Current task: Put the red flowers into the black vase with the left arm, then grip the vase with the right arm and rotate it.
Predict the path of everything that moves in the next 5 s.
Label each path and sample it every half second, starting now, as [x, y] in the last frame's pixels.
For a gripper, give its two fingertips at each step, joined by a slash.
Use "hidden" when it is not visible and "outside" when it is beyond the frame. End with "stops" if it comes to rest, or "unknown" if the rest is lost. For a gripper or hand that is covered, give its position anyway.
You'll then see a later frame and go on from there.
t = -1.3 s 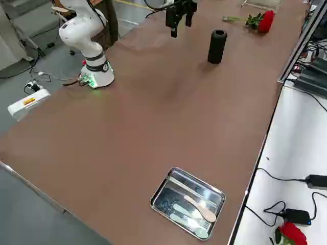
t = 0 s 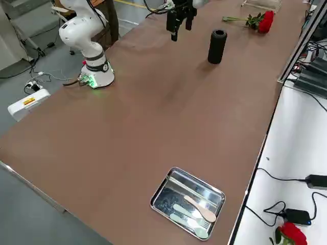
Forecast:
red flower bouquet: [255, 21] [255, 21] [255, 21] [255, 21] [255, 21] [256, 20] [256, 19] [259, 14] [262, 5] [261, 0] hidden
robot's left gripper: outside [250, 2]/outside [242, 11]/[244, 7] [240, 18]/[241, 14] [240, 21]/[241, 17] [239, 22]/[241, 20] [239, 23]/[240, 21] [243, 19]/[243, 19] [249, 9]/[249, 9] outside outside

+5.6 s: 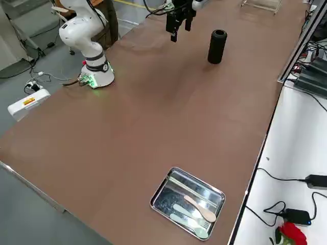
red flower bouquet: hidden hidden hidden [235, 0] [231, 0] [229, 0] [229, 0] [230, 0] [229, 1] [228, 2] [227, 3]
robot's left gripper: outside outside outside outside outside [229, 1]/[228, 0] [229, 5]/[229, 4] [230, 10]/[229, 9] [229, 15]/[228, 14] [227, 23]/[227, 22] [227, 23]/[226, 23]
robot's right gripper: [174, 41]/[187, 30] [172, 44]/[186, 33] [171, 45]/[185, 34] [170, 47]/[185, 36] [164, 53]/[179, 41] [163, 53]/[178, 42] [164, 55]/[180, 43] [162, 56]/[178, 44] stops

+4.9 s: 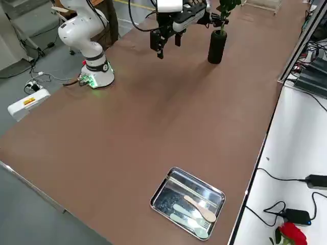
red flower bouquet: [227, 3] [228, 6] [228, 10] [228, 13] [227, 16] stops
robot's left gripper: [227, 23]/[227, 22] [226, 26]/[225, 26] [225, 28]/[224, 27] [225, 28]/[224, 26] [223, 29]/[222, 26] [220, 30]/[219, 26] [215, 30]/[215, 26] [209, 26]/[209, 22] [208, 4]/[207, 2] outside outside
robot's right gripper: [161, 57]/[177, 46] [162, 57]/[178, 45] [169, 53]/[183, 42] [172, 51]/[185, 40] [173, 51]/[186, 39] [173, 50]/[186, 39] [175, 49]/[187, 38] [178, 47]/[189, 36] [182, 44]/[193, 31] [198, 42]/[206, 29] [215, 43]/[219, 31]

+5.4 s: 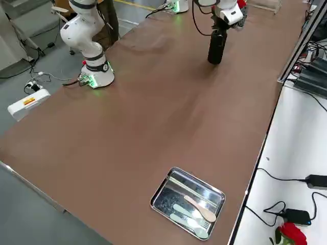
red flower bouquet: [226, 16] [226, 16] [226, 16] [227, 16] [227, 17] [228, 17] [228, 16] [228, 14] [225, 15] [222, 17] [219, 18]
robot's right gripper: [220, 47]/[223, 34] [218, 42]/[223, 30] [216, 42]/[220, 30] [215, 45]/[220, 33] [215, 45]/[218, 37] [216, 45]/[218, 38] [217, 43]/[219, 39] [217, 43]/[218, 40] [216, 45]/[217, 43] [221, 45]/[220, 44] [225, 43]/[223, 42]

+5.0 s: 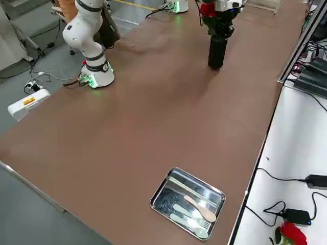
robot's right gripper: [225, 43]/[223, 42] [225, 43]/[222, 42] [225, 44]/[222, 43] [226, 45]/[221, 43] [227, 45]/[221, 44] [229, 45]/[222, 43] stops

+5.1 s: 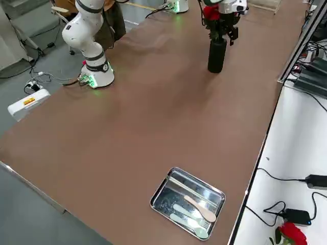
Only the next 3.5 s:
robot's right gripper: [231, 44]/[221, 38] [232, 41]/[221, 36] [234, 38]/[224, 31] [229, 40]/[221, 31] [212, 38]/[213, 29] [189, 41]/[201, 31] [180, 50]/[193, 40] [176, 49]/[188, 37]

